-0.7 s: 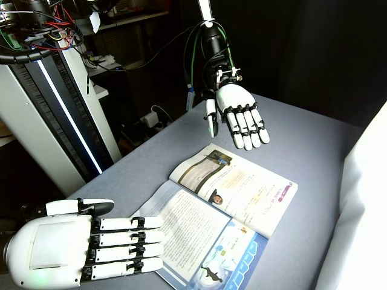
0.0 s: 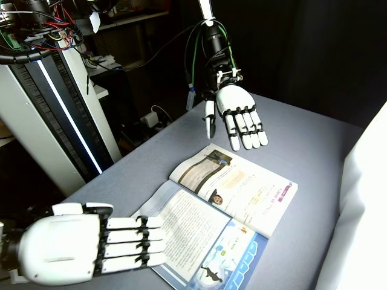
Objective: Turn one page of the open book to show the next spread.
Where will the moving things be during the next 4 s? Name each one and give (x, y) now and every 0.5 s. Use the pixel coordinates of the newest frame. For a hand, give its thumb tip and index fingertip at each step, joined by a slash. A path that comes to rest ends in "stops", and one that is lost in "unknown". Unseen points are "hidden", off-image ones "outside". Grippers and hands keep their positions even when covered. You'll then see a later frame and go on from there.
book page with blue illustration: (195, 242) (196, 241) (196, 240) (205, 231) (217, 213) (230, 195) (238, 188) (236, 185) (234, 188)
left white robot hand: (112, 208)/(164, 222) (116, 212)/(164, 226) (119, 215)/(163, 229) (132, 209)/(175, 221) (150, 195)/(191, 202) (168, 160)/(210, 160) (178, 126)/(222, 116) (168, 110)/(214, 93) (147, 130)/(195, 119)
right white robot hand: (210, 138)/(236, 150) (214, 136)/(241, 146) (218, 133)/(245, 142) (219, 132)/(247, 139) (220, 130)/(248, 138) (220, 128)/(246, 139) (218, 126)/(245, 141) (219, 125)/(249, 137) (222, 121)/(251, 126)

